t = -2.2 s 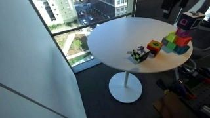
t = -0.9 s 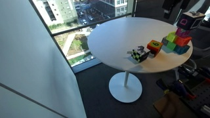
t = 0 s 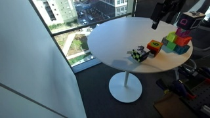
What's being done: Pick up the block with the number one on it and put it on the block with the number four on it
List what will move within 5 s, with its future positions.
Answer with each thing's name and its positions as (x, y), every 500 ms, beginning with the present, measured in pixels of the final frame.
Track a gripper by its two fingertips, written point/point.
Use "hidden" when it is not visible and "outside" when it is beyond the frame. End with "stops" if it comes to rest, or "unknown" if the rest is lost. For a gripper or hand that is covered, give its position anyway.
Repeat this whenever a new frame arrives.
gripper: (168, 23)/(154, 29) (164, 30)/(152, 35) (159, 32)/(148, 37) (159, 31)/(147, 36) (159, 33)/(147, 38) (158, 39)/(147, 44) (155, 41)/(145, 48) (153, 43)/(142, 49) (152, 45)/(141, 51) (151, 48)/(141, 54) (151, 48)/(141, 55)

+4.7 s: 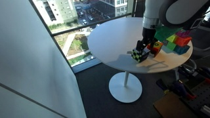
black and green checkered block: (140, 54) (141, 54) (141, 54) (141, 53) (141, 49) (144, 44) (147, 39) (152, 35) (153, 33) stops
gripper: (151, 48)/(141, 54) (151, 48)/(141, 55) (150, 49)/(140, 55) (147, 51)/(140, 55) (146, 48)/(143, 49) (148, 42)/(146, 44) (152, 38)/(149, 39) (157, 34)/(155, 35) (159, 31)/(156, 32) stops

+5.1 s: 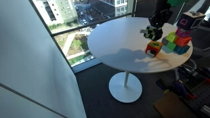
black and green checkered block: (153, 33) (153, 26) (155, 17) (161, 8) (167, 3) (173, 1) (178, 0) (183, 0) (187, 0) stops
gripper: (159, 31)/(156, 32) (159, 25)/(156, 26) (161, 16)/(158, 17) (168, 6)/(164, 7) outside outside outside outside outside stops

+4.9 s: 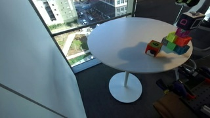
black and green checkered block: (188, 0) (190, 0) (193, 0) (196, 0) (199, 2) (199, 3) (198, 4) (197, 4) stops
gripper: outside outside outside outside outside outside/(206, 0) outside outside/(204, 1) (206, 2)/(203, 2) stops

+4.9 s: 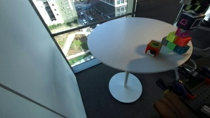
gripper: (205, 2)/(202, 2) (205, 3)/(202, 4) (208, 2)/(200, 4) outside/(199, 2) outside/(199, 1) outside outside outside outside outside outside

